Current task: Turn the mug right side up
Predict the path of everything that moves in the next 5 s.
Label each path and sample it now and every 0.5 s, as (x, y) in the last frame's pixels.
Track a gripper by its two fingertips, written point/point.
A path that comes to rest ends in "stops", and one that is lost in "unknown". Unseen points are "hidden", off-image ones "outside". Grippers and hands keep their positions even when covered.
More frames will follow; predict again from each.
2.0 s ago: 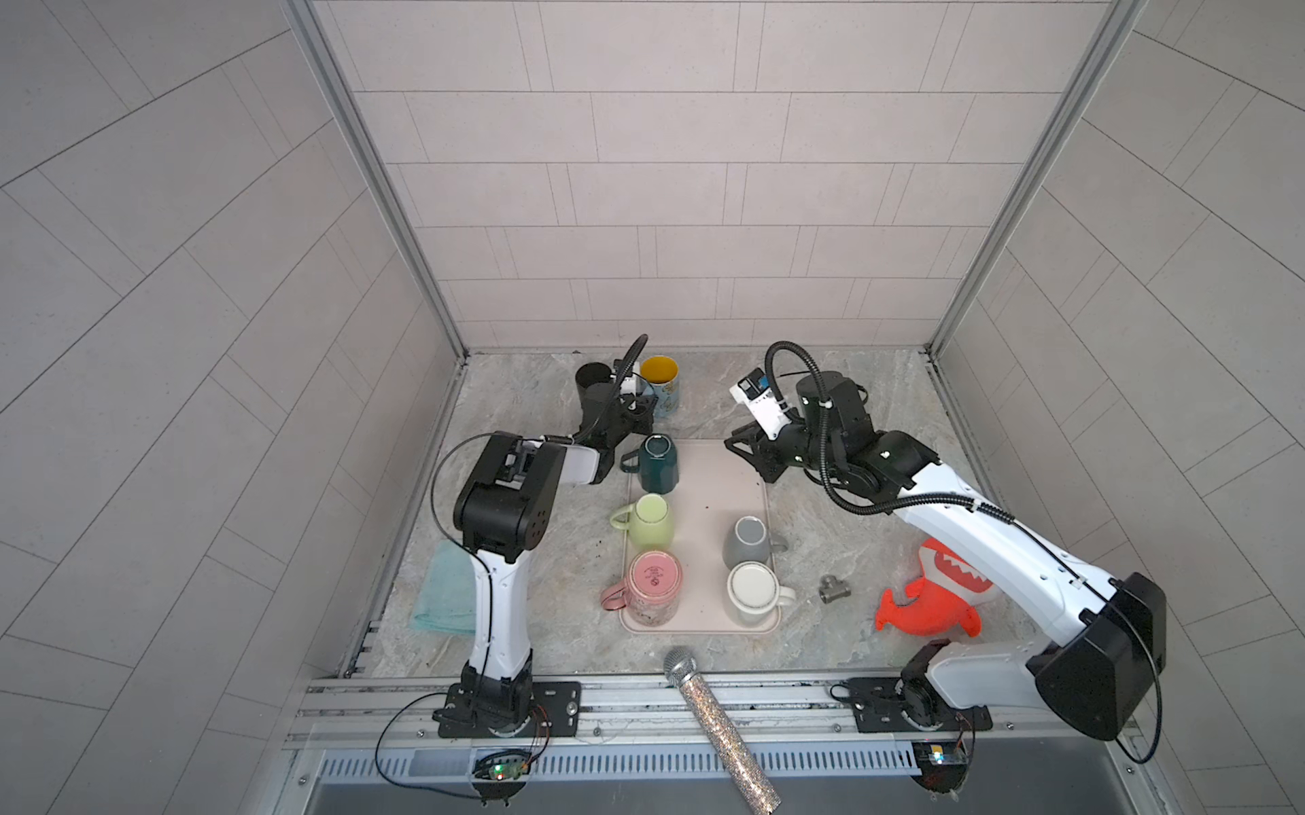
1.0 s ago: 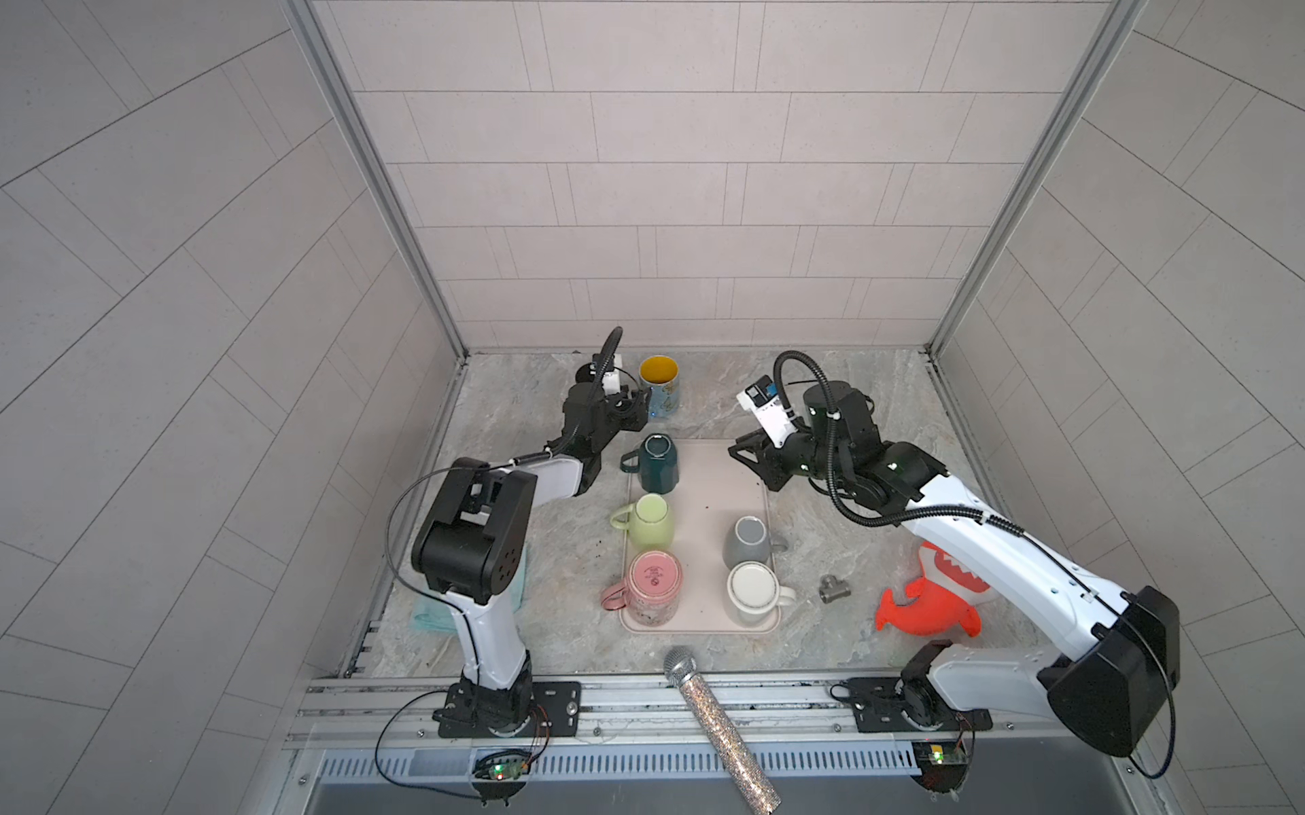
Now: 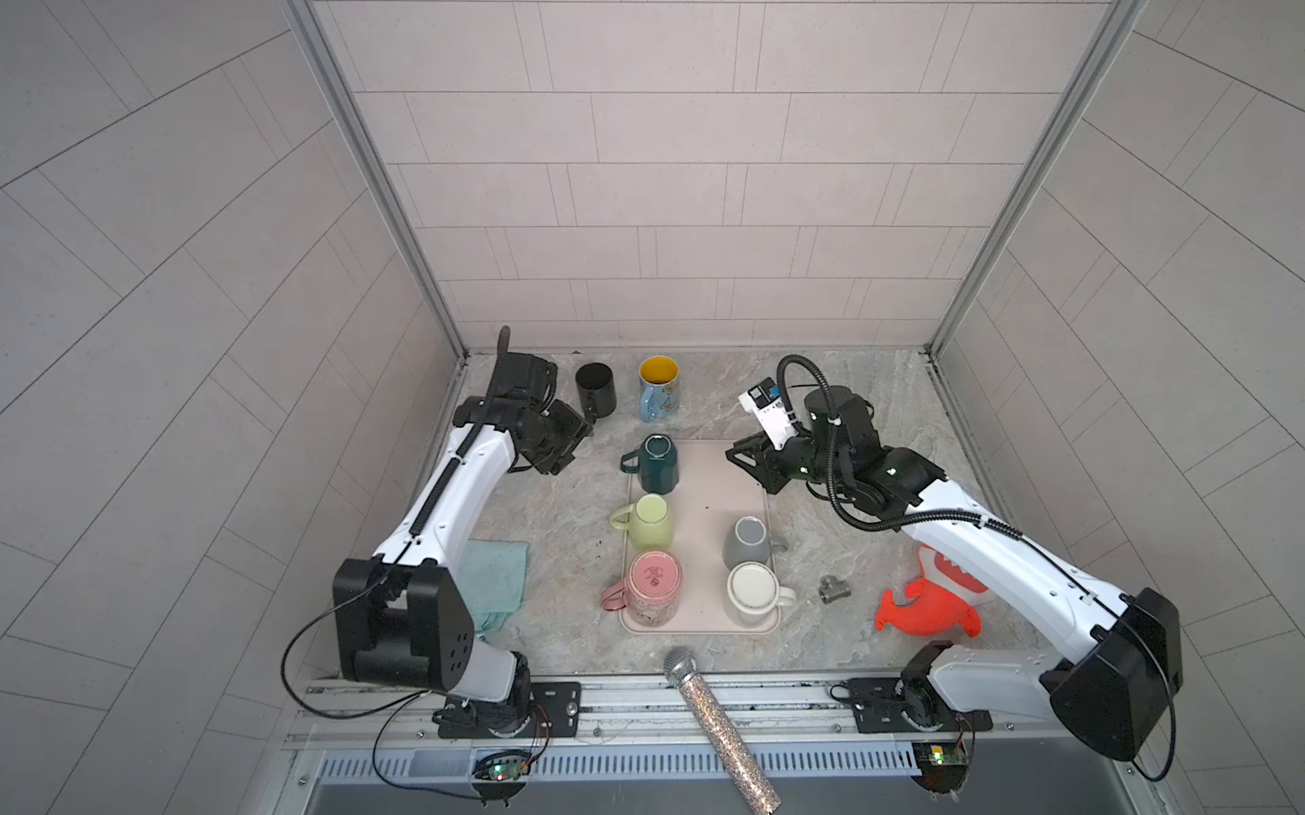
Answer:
dark teal mug: (655, 463) (655, 463) (655, 463) (656, 463) (658, 463) (660, 464) (660, 465) (659, 466) (655, 464) (646, 458) (650, 436)
left gripper: (587, 422)/(571, 456) (618, 450)/(608, 477) (624, 440)/(618, 465) (639, 447)/(633, 470) (643, 449)/(638, 469) (644, 450)/(640, 467) (646, 446)/(642, 461) (649, 441)/(643, 454) (652, 436)/(646, 448) (652, 428)/(644, 438) (655, 403)/(648, 416)

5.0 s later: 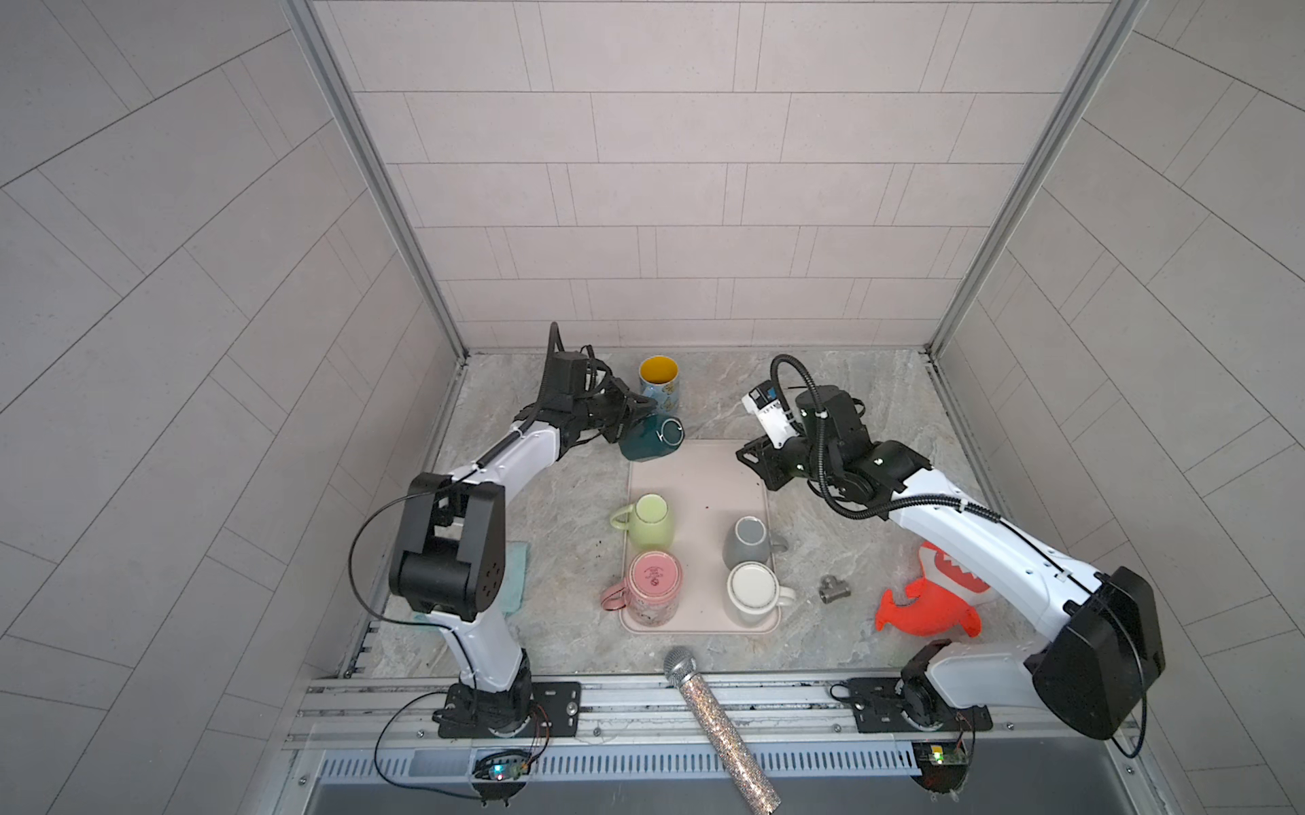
dark teal mug: (650, 436) (640, 424) (654, 426) (668, 428) (676, 421) (680, 418) (683, 418) (679, 420) (673, 422) (675, 423) (689, 424)
left gripper: (655, 403)/(648, 416) (655, 387)/(648, 401) (673, 402)/(673, 417) (692, 417)/(697, 433) (698, 422)/(704, 439) (701, 425)/(707, 443) (701, 426)/(708, 444) (697, 426)/(708, 444) stops
right gripper: (734, 452)/(746, 442) (736, 448)/(746, 438) (726, 433)/(740, 421) (716, 419)/(733, 405) (708, 420)/(720, 403) (705, 424)/(712, 405) (704, 428)/(710, 407) (701, 428)/(708, 412) (699, 430)/(704, 418) (701, 432)/(705, 419) (712, 428)/(714, 416)

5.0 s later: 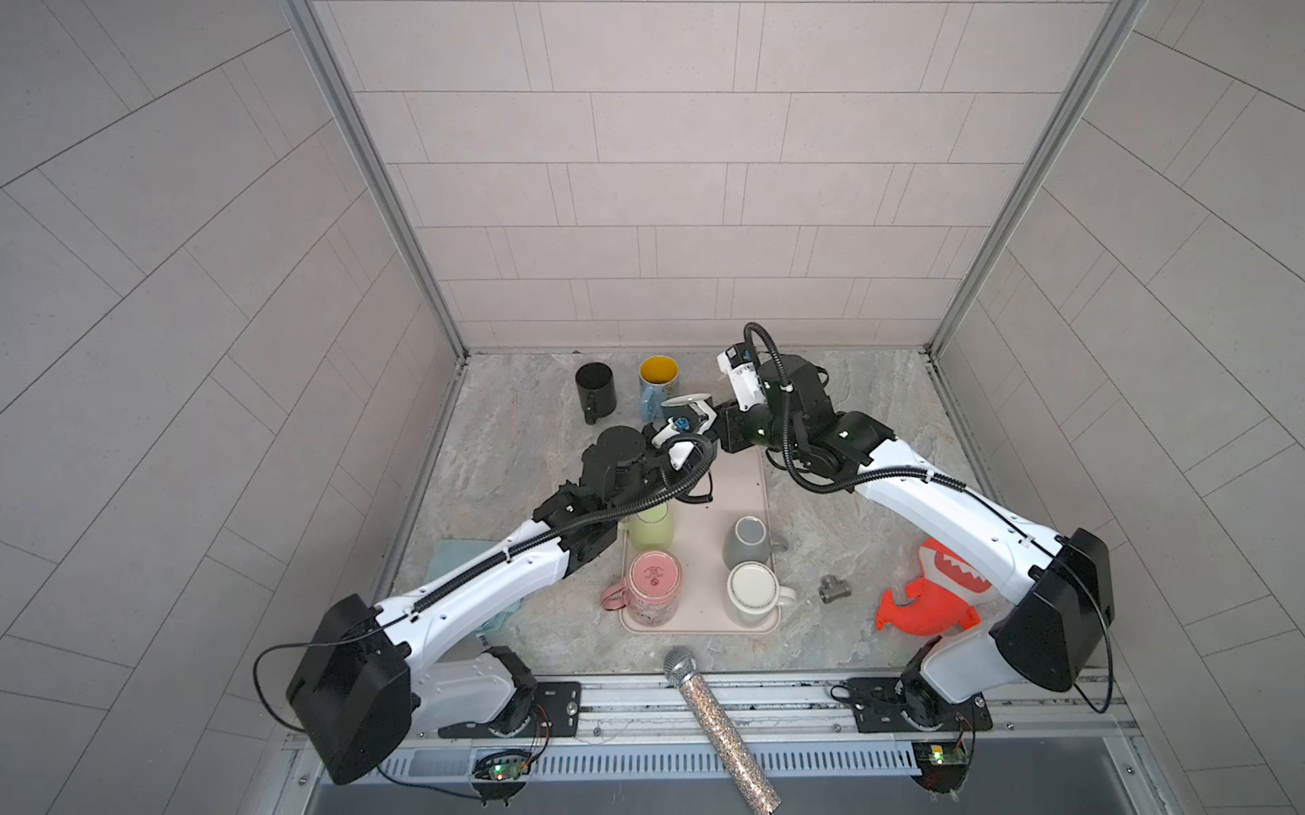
dark teal mug: (689, 424) (724, 410) (716, 407) (714, 395) stops
left gripper: (689, 422)/(710, 444) (673, 414)/(693, 436) (636, 395)/(646, 414) (642, 397)/(650, 410) (640, 395)/(648, 407) (640, 395)/(650, 407) (640, 395)/(650, 407) (636, 396)/(646, 408) (621, 403)/(632, 417) (605, 431)/(611, 451) (621, 478)/(608, 497)
right gripper: (712, 428)/(714, 416) (738, 410)/(736, 395) (730, 414)/(730, 401) (726, 412)/(728, 399) (720, 410)/(726, 399) (718, 408)/(728, 398) (717, 412)/(731, 400) (719, 412)/(735, 400) (736, 399)/(753, 396) (756, 405)/(774, 405) (768, 425)/(784, 423)

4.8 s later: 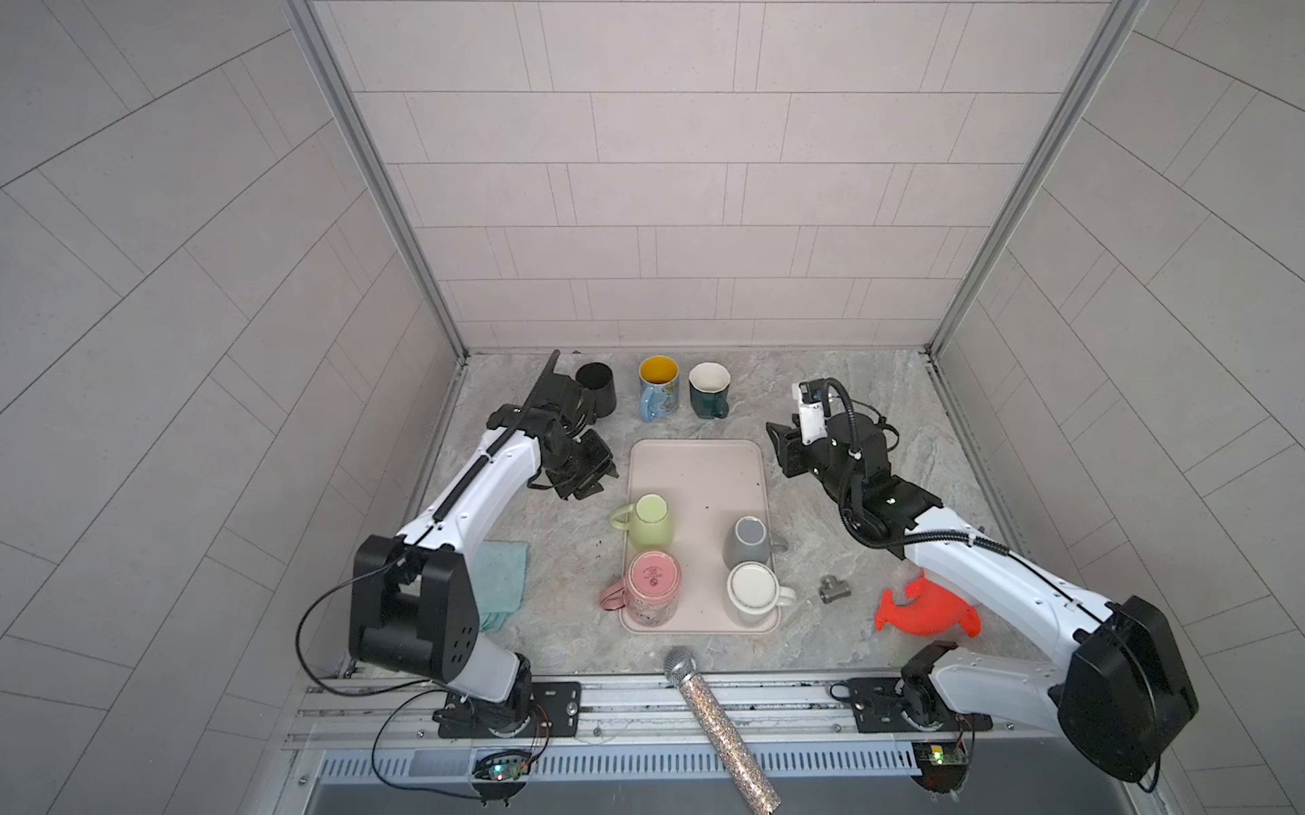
light green mug: (648, 522) (648, 522) (649, 521) (650, 520) (649, 515) (646, 499) (644, 449) (670, 443) (674, 427) stops
left gripper: (616, 473)/(604, 489) (628, 487)/(616, 509) (634, 499)/(623, 519) (636, 501)/(629, 516) (642, 490)/(635, 501) (650, 466)/(643, 475) (665, 416)/(659, 428) (693, 419)/(689, 430) (702, 424)/(699, 437) stops
right gripper: (767, 424)/(783, 422) (769, 428)/(785, 424) (766, 432)/(782, 428) (763, 432)/(780, 428) (763, 433)/(779, 429) (764, 433)/(780, 429) (768, 424)/(782, 420) (758, 409)/(774, 403) (728, 409)/(746, 400) (698, 417)/(716, 404) (695, 426)/(708, 408)

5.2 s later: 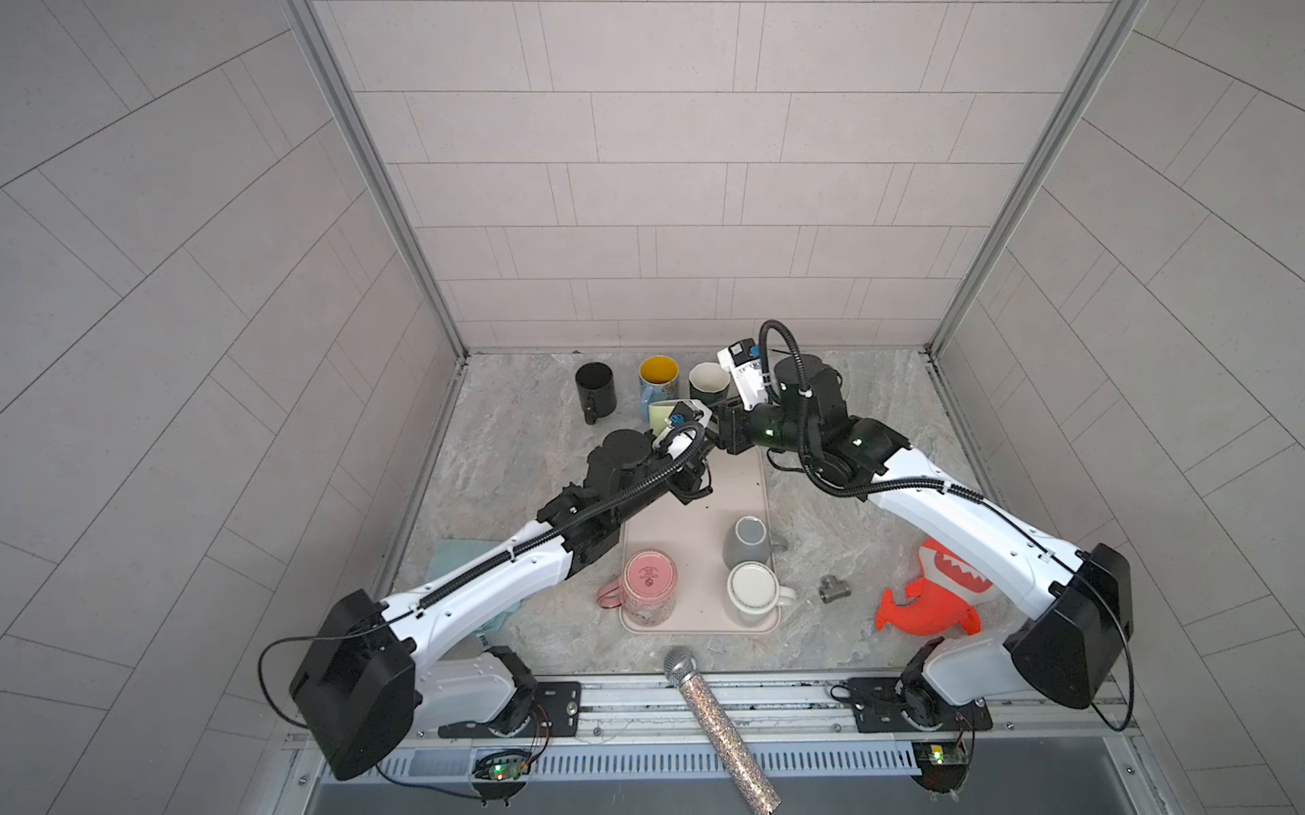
light green mug: (675, 430) (671, 432) (665, 434) (671, 439) (708, 451) (757, 417) (774, 404) (761, 396) stops
left gripper: (701, 428)/(705, 444) (697, 430)/(704, 446) (694, 432)/(702, 448) (688, 428)/(700, 446) (673, 416)/(692, 432) (662, 391)/(675, 406) (652, 383)/(658, 399) stops
right gripper: (695, 428)/(708, 410) (693, 432)/(701, 416) (691, 436)/(696, 423) (694, 436)/(699, 425) (715, 433)/(723, 423) (763, 412)/(770, 403) (776, 411)/(783, 401) (763, 409)/(770, 401) (753, 412)/(761, 404) stops

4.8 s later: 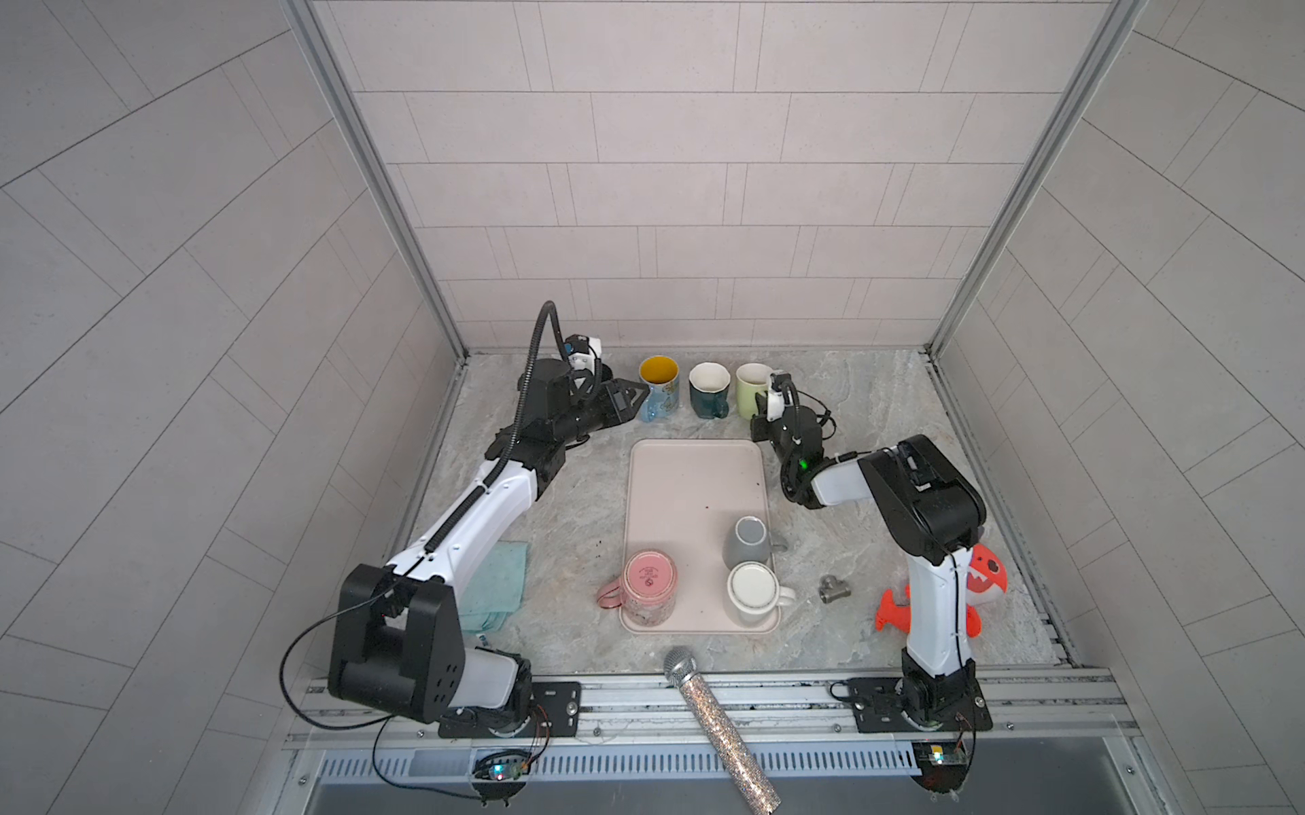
left gripper: (644, 383)/(648, 395) (644, 383)/(648, 395) (641, 383)/(645, 395) (631, 388)/(636, 400) (621, 393)/(627, 406) (606, 402)/(613, 417) stops
right gripper: (750, 416)/(763, 405) (752, 414)/(768, 405) (758, 405)/(778, 402) (764, 455)/(788, 458) (771, 514)/(798, 524) (774, 537)/(800, 561) (778, 519)/(797, 554) (777, 519)/(794, 555) (767, 518)/(782, 553) (759, 510)/(770, 542) (751, 503)/(762, 531)

